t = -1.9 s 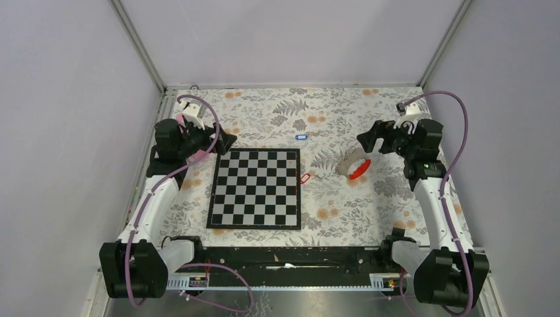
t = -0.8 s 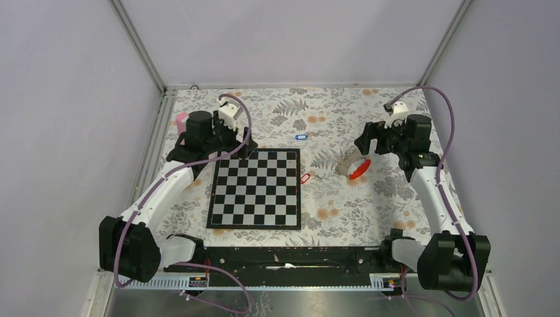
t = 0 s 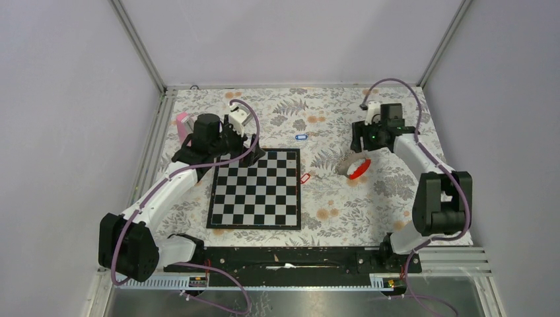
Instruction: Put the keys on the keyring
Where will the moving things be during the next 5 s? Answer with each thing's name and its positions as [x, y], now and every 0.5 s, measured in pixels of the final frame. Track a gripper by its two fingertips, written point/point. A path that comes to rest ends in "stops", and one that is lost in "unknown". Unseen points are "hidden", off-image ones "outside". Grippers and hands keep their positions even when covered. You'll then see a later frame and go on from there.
robot's right gripper: [352, 148]/[366, 144] [337, 163]/[344, 160] [341, 154]/[346, 151] [345, 154]/[348, 152] [346, 156]/[348, 155] [348, 154]/[348, 154] [347, 155]/[350, 154] [346, 154]/[348, 153] [340, 157]/[344, 154] [336, 168]/[342, 162] [334, 173]/[339, 166]

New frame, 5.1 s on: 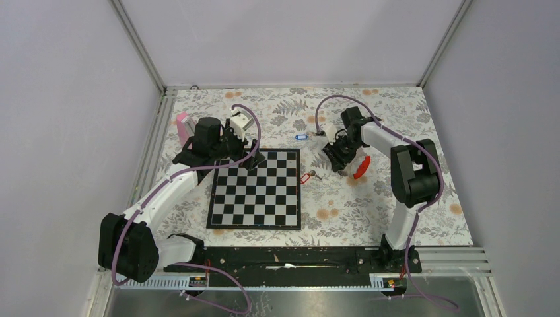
robot's left gripper: [248, 143]/[265, 157] [248, 143]/[265, 157] [248, 143]/[265, 157] [248, 143]/[265, 157] [248, 143]/[265, 158] [249, 144]/[265, 159] [249, 145]/[265, 159] [249, 145]/[265, 159] [249, 145]/[265, 159] [250, 145]/[266, 160] [283, 143]/[288, 156]
robot's right gripper: [334, 171]/[339, 165] [335, 172]/[337, 168] [336, 172]/[337, 169] [340, 176]/[345, 169] [346, 180]/[351, 170] [348, 182]/[351, 171] [347, 182]/[349, 173] [347, 180]/[347, 178] [347, 176]/[347, 176] [345, 172]/[345, 172] [331, 153]/[331, 153]

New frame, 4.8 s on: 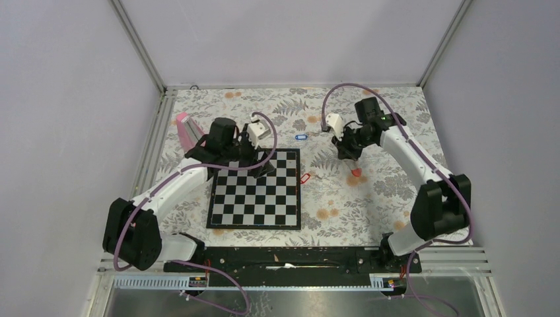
metal keyring holder with red handle: [354, 164] [331, 158] [314, 156] [312, 157] [310, 158] [314, 160] [314, 155] [316, 155] [315, 157] [315, 160] [315, 165]
robot's left gripper: [262, 150]/[274, 168] [302, 141]/[304, 152] [315, 140]/[316, 146] [314, 144]/[315, 154] [315, 143]/[316, 152] [316, 146]/[316, 152] [316, 147]/[316, 150] [315, 148]/[315, 148] [314, 149]/[314, 149] [313, 151]/[313, 151] [311, 155]/[311, 155]
robot's right gripper: [339, 158]/[339, 158] [324, 147]/[324, 147] [317, 138]/[317, 138] [314, 137]/[314, 137] [312, 138]/[312, 138] [312, 139]/[312, 139] [312, 140]/[312, 140] [312, 142]/[312, 142] [313, 142]/[313, 142] [313, 147]/[315, 140] [318, 154]/[320, 142]

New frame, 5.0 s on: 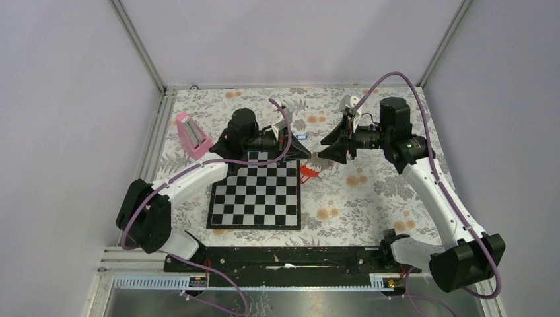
metal keyring holder with red handle: [315, 165] [317, 166] [316, 168] [313, 170] [309, 173] [306, 175] [307, 174] [310, 174] [312, 173] [314, 174] [302, 167]
robot's right gripper: [318, 154]/[320, 143] [315, 157]/[317, 148] [312, 155]/[312, 153] [312, 153]/[312, 153] [313, 157]/[313, 157] [313, 157]/[313, 157] [313, 157]/[313, 157] [313, 157]/[313, 157] [312, 157]/[312, 157] [312, 157]/[312, 157] [313, 161]/[316, 149]

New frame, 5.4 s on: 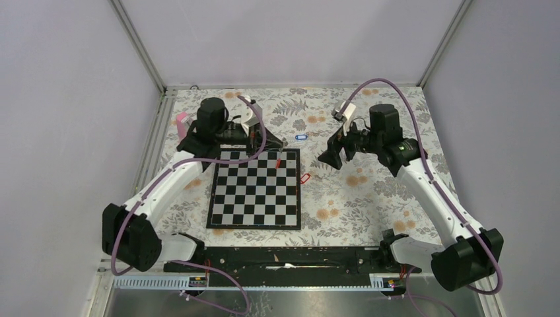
metal keyring holder with red handle: [281, 154] [278, 167] [275, 179] [268, 171] [268, 172] [270, 178] [275, 179] [280, 169] [289, 169] [294, 179] [293, 182]
key with red tag: [310, 177] [310, 177] [310, 177] [310, 177] [310, 177] [309, 176] [310, 174] [311, 164] [308, 165] [304, 168] [303, 168]
robot's left gripper: [284, 145]/[284, 145] [272, 158]/[272, 158] [269, 161]/[269, 161] [268, 162]/[268, 162] [268, 162]/[268, 162] [268, 161]/[268, 161] [269, 161]/[269, 161] [275, 151]/[275, 151] [289, 156]/[289, 156] [293, 166]/[293, 166] [295, 169]/[295, 169]
robot's right gripper: [319, 157]/[330, 140] [319, 172]/[325, 160] [313, 175]/[314, 165] [311, 177]/[311, 169] [311, 175]/[310, 170] [311, 173]/[311, 172] [315, 172]/[315, 172] [314, 161]/[314, 161] [310, 160]/[310, 160] [306, 164]/[306, 164] [304, 164]/[304, 164]

